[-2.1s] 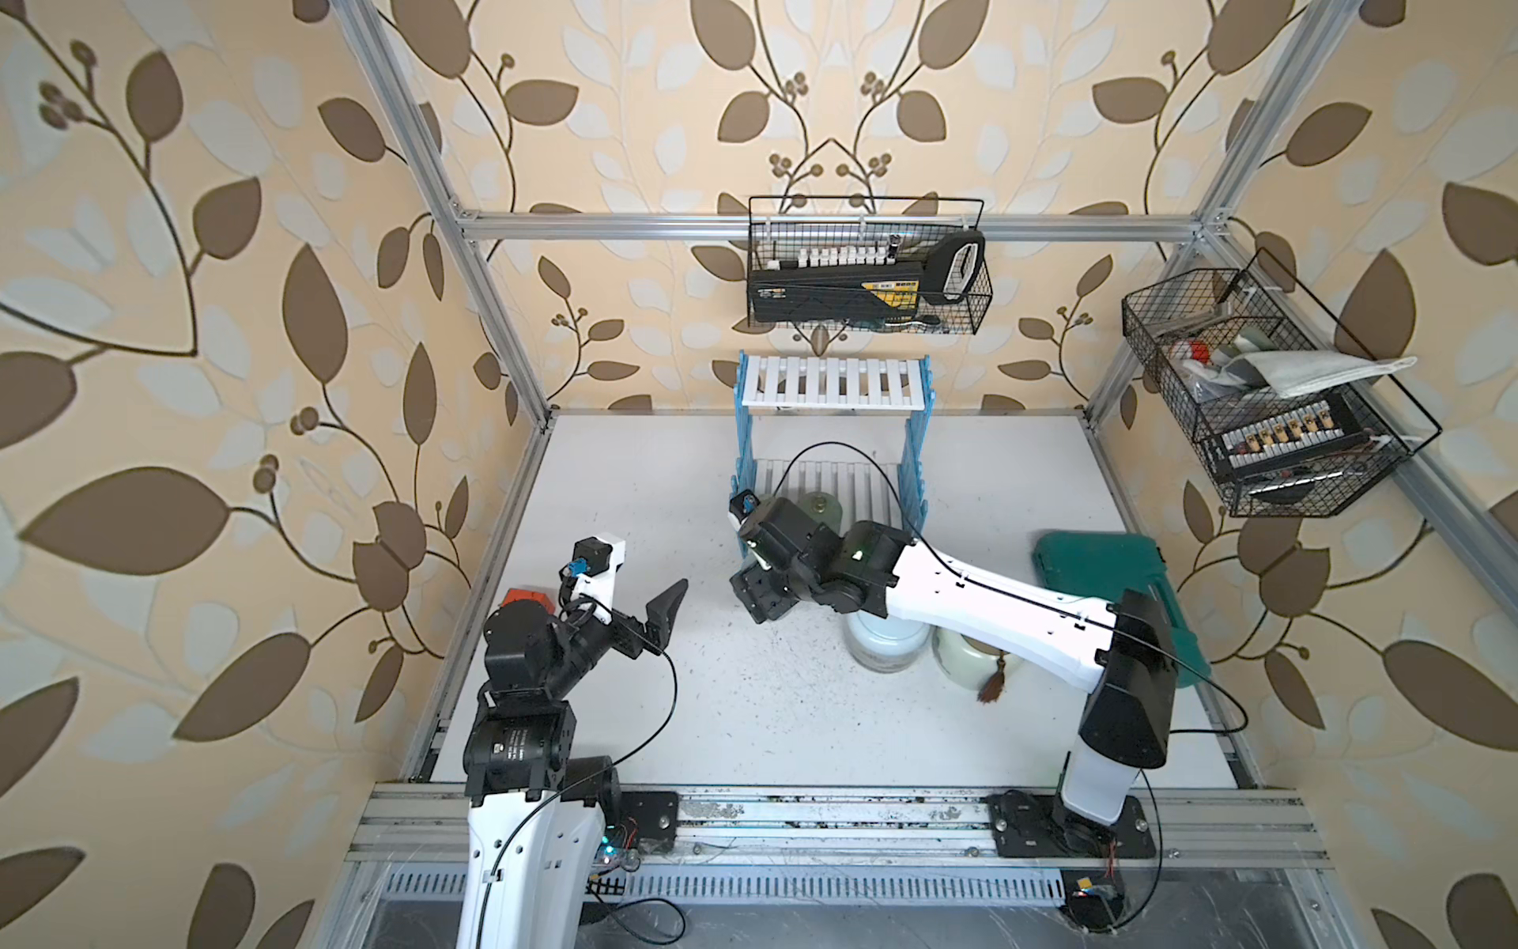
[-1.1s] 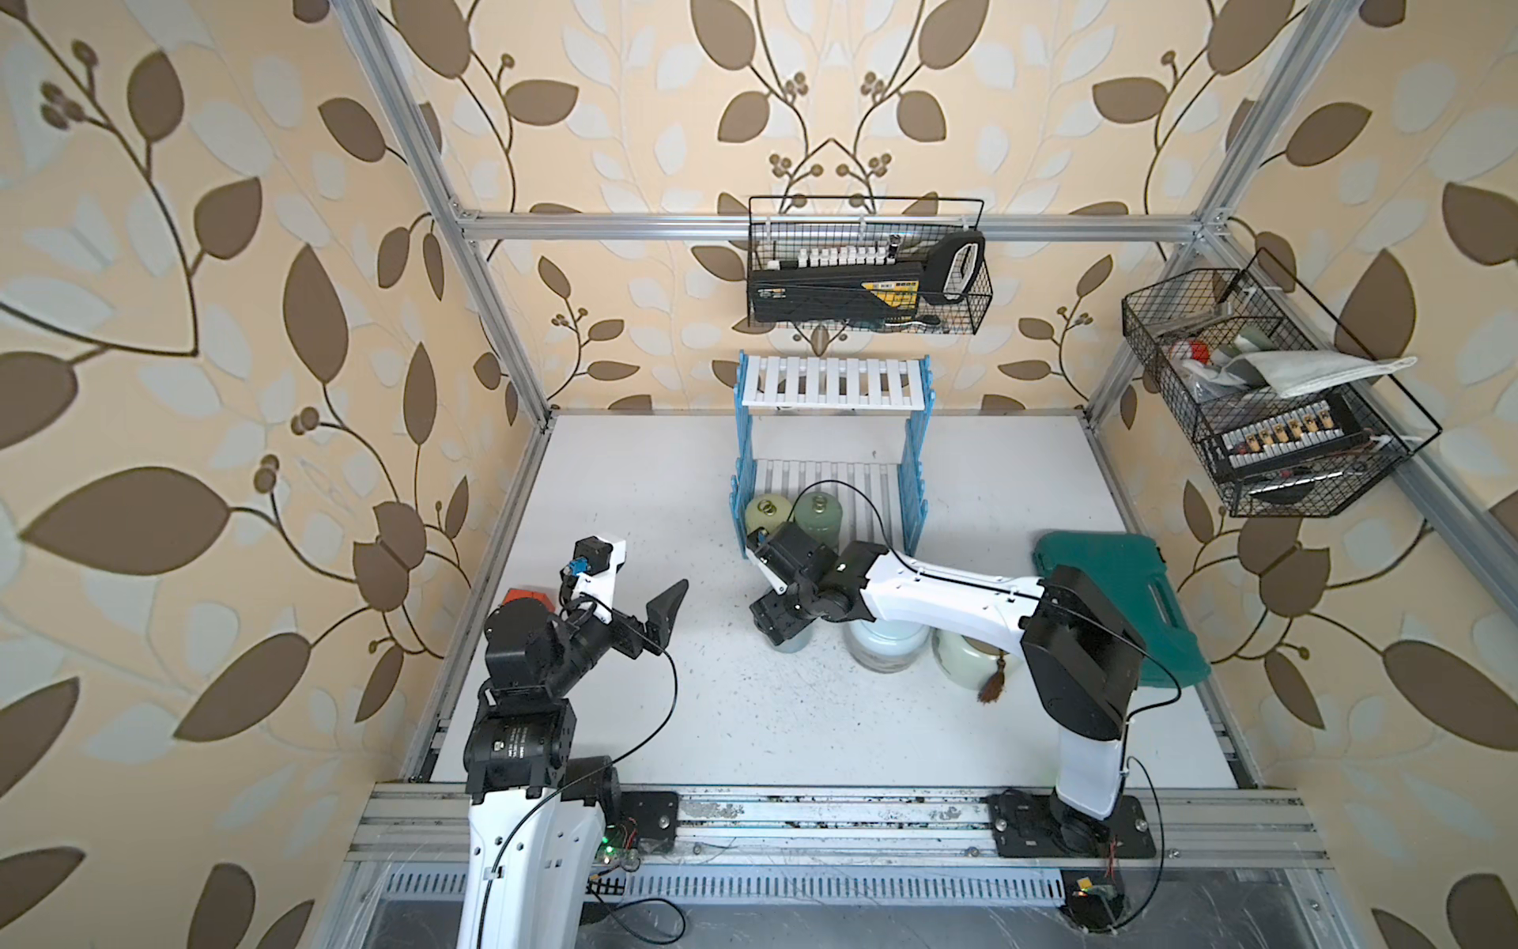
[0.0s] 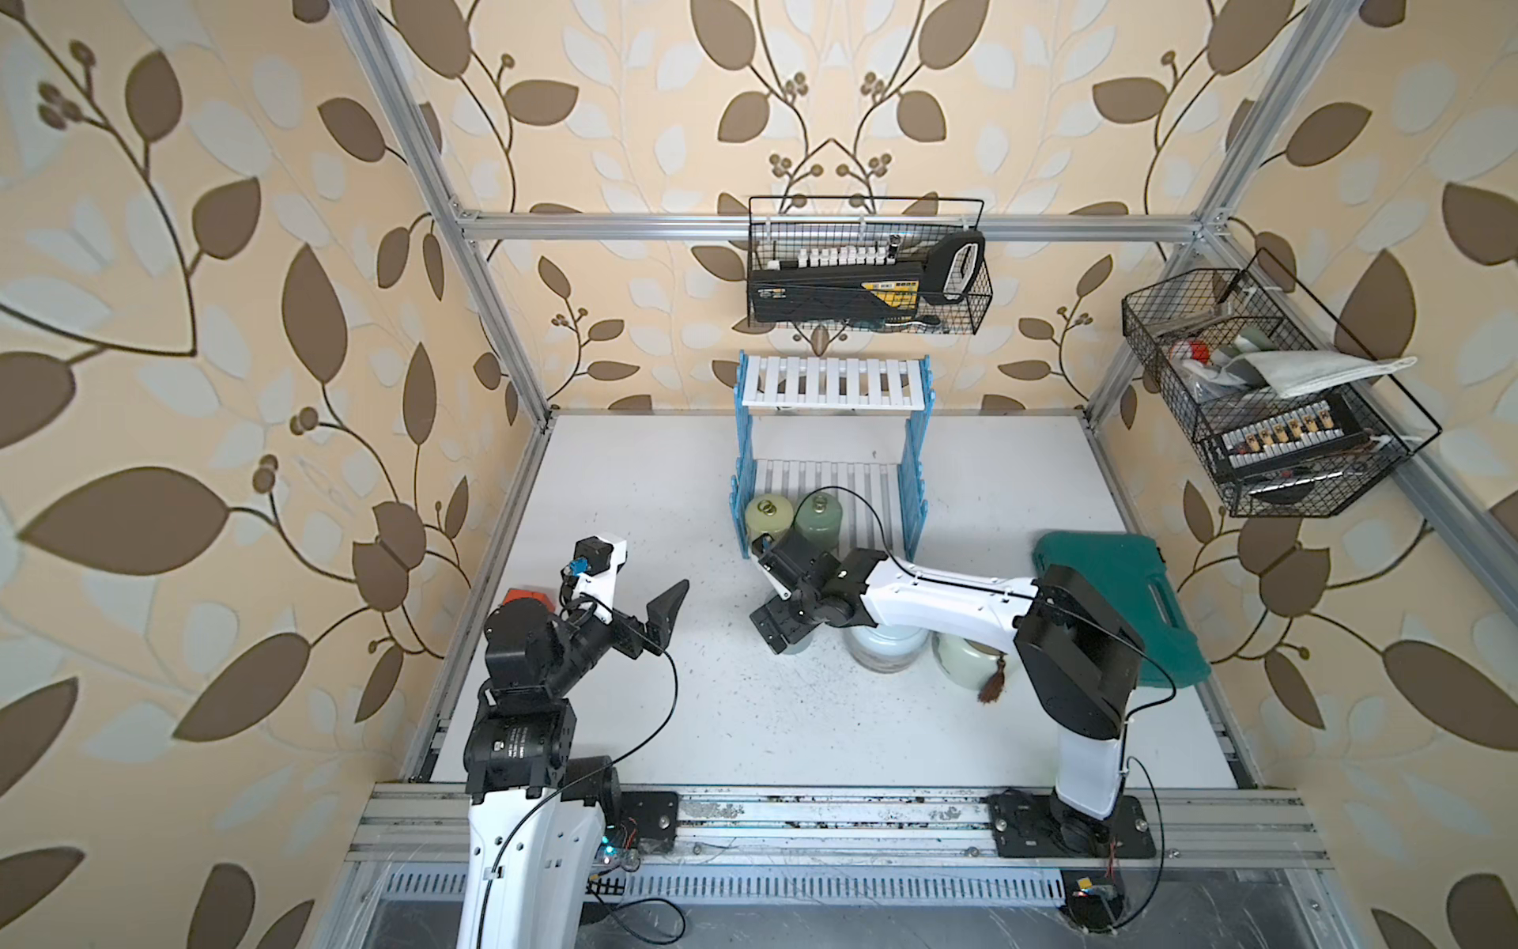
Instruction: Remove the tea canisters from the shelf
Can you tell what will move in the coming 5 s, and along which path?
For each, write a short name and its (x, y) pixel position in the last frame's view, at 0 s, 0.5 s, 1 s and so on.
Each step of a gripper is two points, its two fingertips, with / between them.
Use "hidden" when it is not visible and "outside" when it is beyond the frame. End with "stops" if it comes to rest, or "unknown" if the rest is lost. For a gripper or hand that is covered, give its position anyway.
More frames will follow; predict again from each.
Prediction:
robot's left gripper: (626, 554)/(685, 582) (627, 555)/(686, 582) (639, 527)/(695, 559) (681, 497)/(722, 544) (731, 478)/(758, 530) (775, 471)/(793, 521) (799, 485)/(814, 531) (802, 487)/(818, 529) (811, 496)/(826, 539) (816, 507)/(830, 549) (819, 508)/(831, 544)
robot's right gripper: (762, 629)/(809, 594) (768, 610)/(816, 573) (802, 571)/(856, 534) (891, 553)/(951, 523) (950, 567)/(1015, 538) (964, 574)/(1031, 546) (948, 595)/(1009, 556) stops

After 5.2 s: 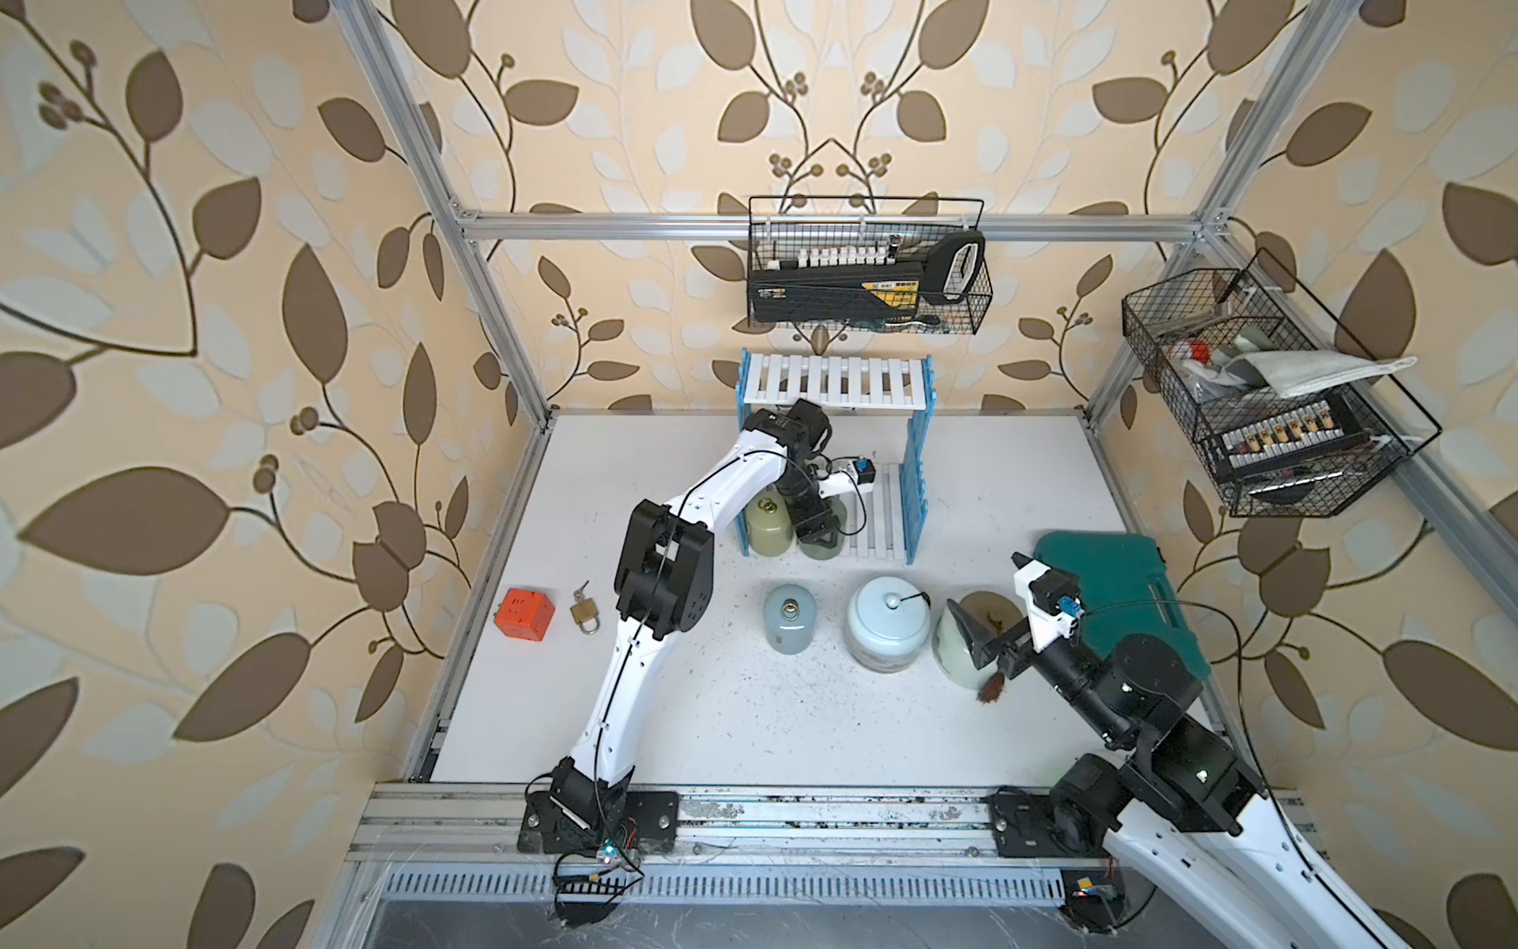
small green tea canister: (818, 527) (832, 505) (818, 508) (775, 551) (744, 588) (726, 609) stops
robot's left gripper: (823, 509)/(835, 544) (830, 484)/(843, 523) (813, 490)/(826, 534) (769, 536)/(779, 587) (726, 555)/(739, 605) (719, 594)/(729, 642) (723, 586)/(731, 633) (720, 597)/(726, 644) (721, 592)/(729, 643) (718, 580)/(728, 637) (712, 552)/(733, 610)
robot's right gripper: (950, 601)/(1010, 559) (950, 601)/(1011, 559) (949, 602)/(1010, 560) (948, 602)/(1009, 561) (947, 602)/(1008, 561) (948, 602)/(1008, 560) (947, 602)/(1008, 561) (948, 602)/(1008, 560) (947, 602)/(1008, 560) (936, 610)/(993, 565) (904, 612)/(950, 560)

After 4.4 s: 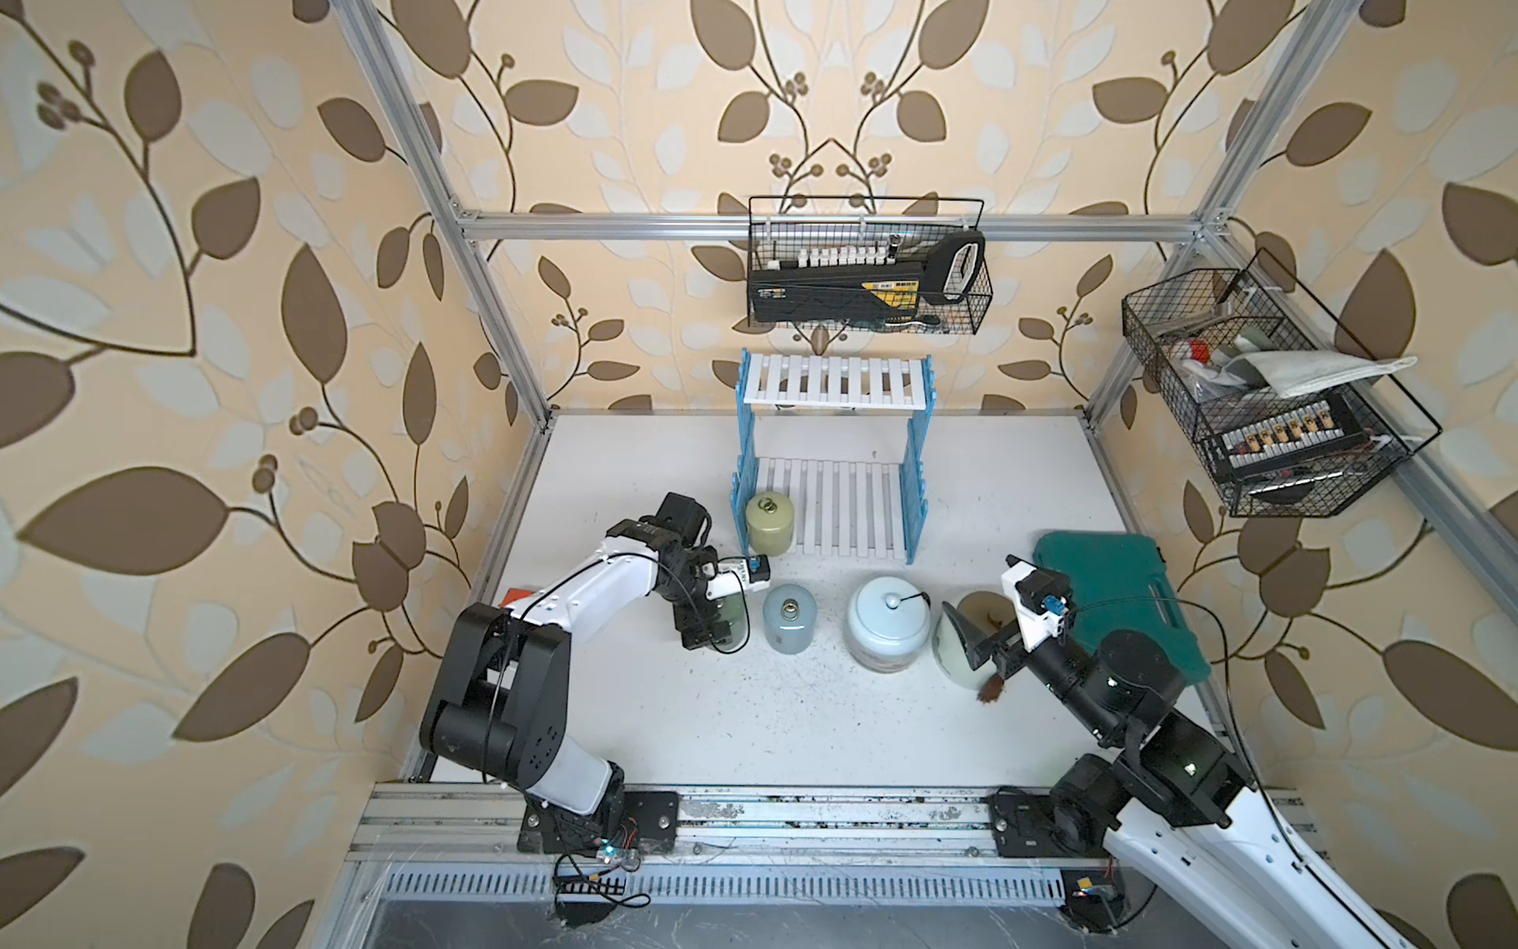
small olive-yellow tea canister: (768, 524) (768, 524) (768, 524) (768, 524) (768, 524) (768, 524) (768, 524) (769, 522) (779, 525) (752, 533) (719, 543)
robot's left gripper: (720, 586)/(729, 642) (713, 555)/(731, 615) (697, 536)/(734, 585) (639, 510)/(694, 539) (603, 506)/(664, 520) (587, 507)/(651, 514) (582, 505)/(648, 509) (581, 504)/(647, 508) (579, 504)/(645, 506) (576, 503)/(642, 504) (556, 507)/(624, 501)
robot's right gripper: (945, 604)/(1004, 562) (914, 615)/(962, 564) (861, 600)/(902, 545) (799, 574)/(840, 525) (763, 553)/(803, 510) (759, 532)/(799, 496) (754, 530)/(792, 497) (752, 528)/(782, 501) (761, 535)/(791, 508) (763, 541)/(795, 510) (700, 561)/(732, 521)

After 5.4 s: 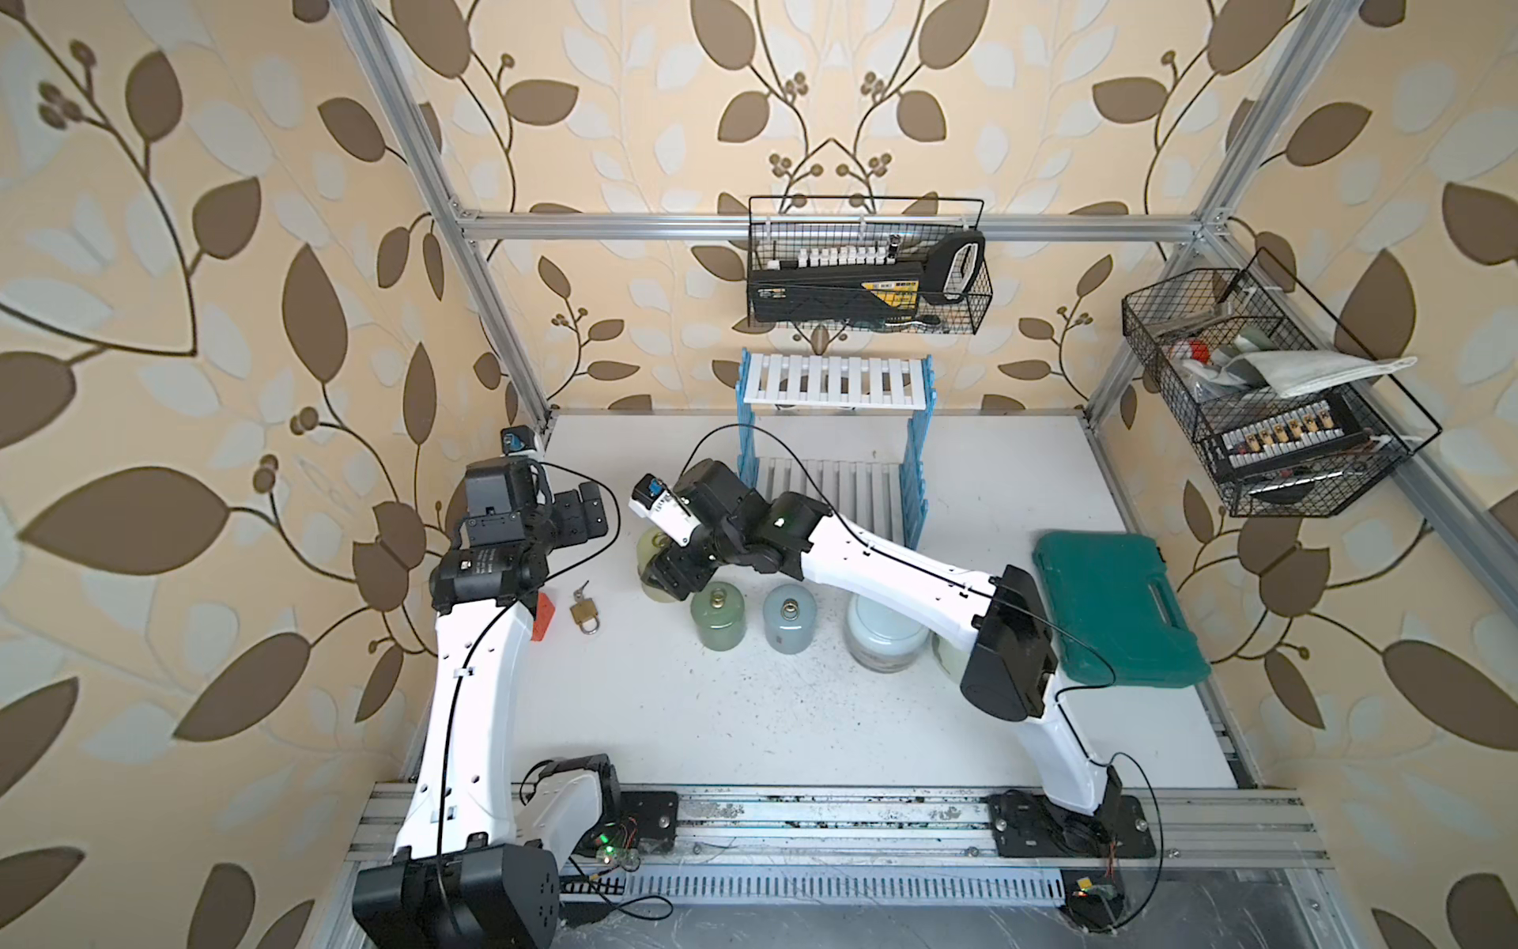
small olive-yellow tea canister: (667, 565) (651, 591) (648, 606) stops
robot's left gripper: (521, 511)/(592, 497) (505, 508)/(578, 489) (506, 508)/(578, 489) (504, 508)/(576, 489) (504, 508)/(576, 489) (519, 497)/(591, 481) (539, 498)/(604, 484) (571, 527)/(628, 514) (577, 525)/(633, 515) (584, 555)/(639, 546) (585, 552)/(639, 543)
robot's right gripper: (646, 575)/(678, 536) (632, 601)/(662, 564) (628, 627)/(655, 587) (632, 626)/(657, 584) (623, 625)/(655, 573) (638, 595)/(674, 539) (718, 564)/(761, 515) (823, 536)/(875, 498) (945, 516)/(1008, 501) (990, 537)/(1055, 535) (988, 538)/(1051, 540)

